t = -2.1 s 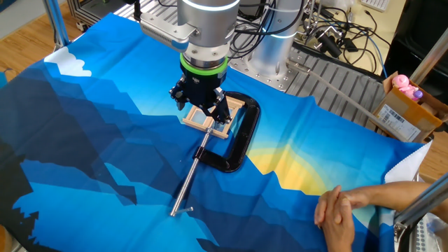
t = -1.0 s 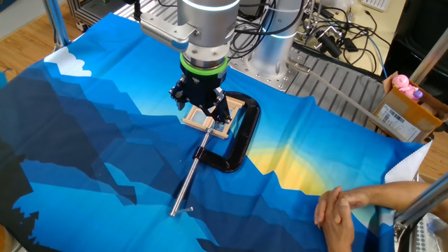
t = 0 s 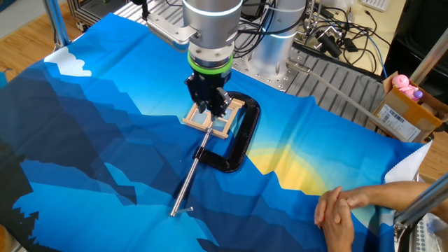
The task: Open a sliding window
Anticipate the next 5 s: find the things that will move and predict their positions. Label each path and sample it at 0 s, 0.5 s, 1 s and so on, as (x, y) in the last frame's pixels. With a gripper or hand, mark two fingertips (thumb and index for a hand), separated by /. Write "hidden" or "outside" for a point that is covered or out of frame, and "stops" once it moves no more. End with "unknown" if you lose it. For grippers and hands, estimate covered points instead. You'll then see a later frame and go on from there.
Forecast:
gripper: (215, 119)/(203, 111) (197, 115)/(196, 115) (196, 118)/(196, 118) (196, 118)/(196, 118) (191, 123)/(191, 123) (192, 121)/(192, 121) (192, 121)/(192, 121) (187, 118)/(187, 118) (187, 116)/(187, 116) (194, 114)/(194, 114) (198, 113)/(198, 113)

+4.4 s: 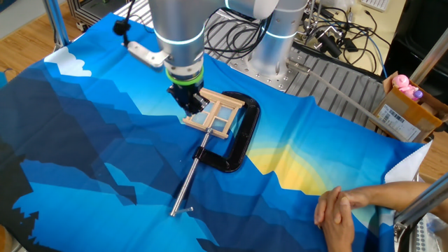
gripper: (192, 115)/(192, 115) (198, 113)/(198, 113) (199, 113)/(199, 113) (200, 113)/(200, 113) (200, 114)/(200, 114) (201, 113)/(201, 113) (201, 114)/(201, 114) (202, 115)/(202, 115) stops

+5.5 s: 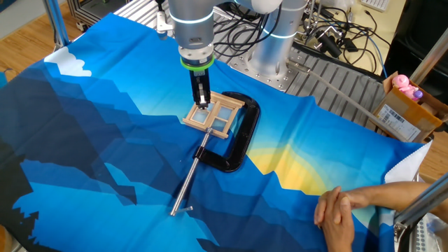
miniature wooden window frame: (214, 113) (214, 113) (214, 113) (214, 113) (213, 114) (211, 117) (208, 123) (209, 121) (211, 118) (213, 115) (214, 114)
black C-clamp: (224, 143) (224, 143) (224, 143) (224, 143) (223, 145) (221, 148) (218, 155) (219, 152) (221, 149) (223, 146) (224, 145)
hand on the left: (346, 196)/(339, 187) (346, 197)/(339, 186) (334, 196)/(312, 187) (227, 202)/(212, 205) (182, 207)/(171, 214) (177, 212)/(167, 217) (173, 221)/(164, 225) (176, 216)/(167, 220) (178, 212)/(169, 216) (181, 208)/(171, 212) (182, 206)/(171, 210)
hand on the right: (337, 222)/(318, 224) (337, 222)/(318, 224) (333, 219)/(314, 218) (326, 222)/(314, 219) (323, 223)/(314, 219) stops

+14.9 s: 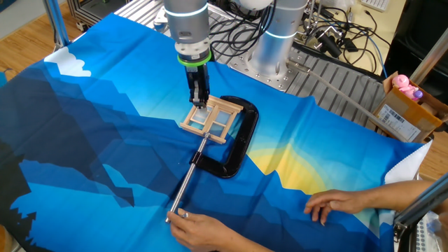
hand on the left: (179, 209)/(168, 213) (179, 209)/(168, 213) (179, 209)/(168, 213) (179, 209)/(168, 212) (179, 209)/(168, 212) (179, 209)/(168, 212) (179, 209)/(167, 213) (180, 208)/(167, 213) (200, 207)/(184, 212) (285, 202)/(270, 198) (339, 198)/(322, 188)
hand on the right: (323, 224)/(314, 221) (323, 224)/(314, 221) (323, 224)/(314, 221) (323, 224)/(314, 221) (323, 224)/(314, 221) (323, 224)/(314, 221) (323, 224)/(314, 221) (323, 224)/(314, 221) (324, 223)/(315, 220) (330, 217)/(322, 211) (335, 213)/(326, 207)
gripper: (204, 113)/(204, 113) (204, 112)/(204, 112) (204, 114)/(204, 114) (205, 113)/(205, 113) (206, 113)/(206, 113) (206, 111)/(206, 111) (205, 110)/(205, 110) (207, 107)/(207, 107) (204, 108)/(204, 108) (202, 111)/(202, 111) (197, 122)/(197, 122)

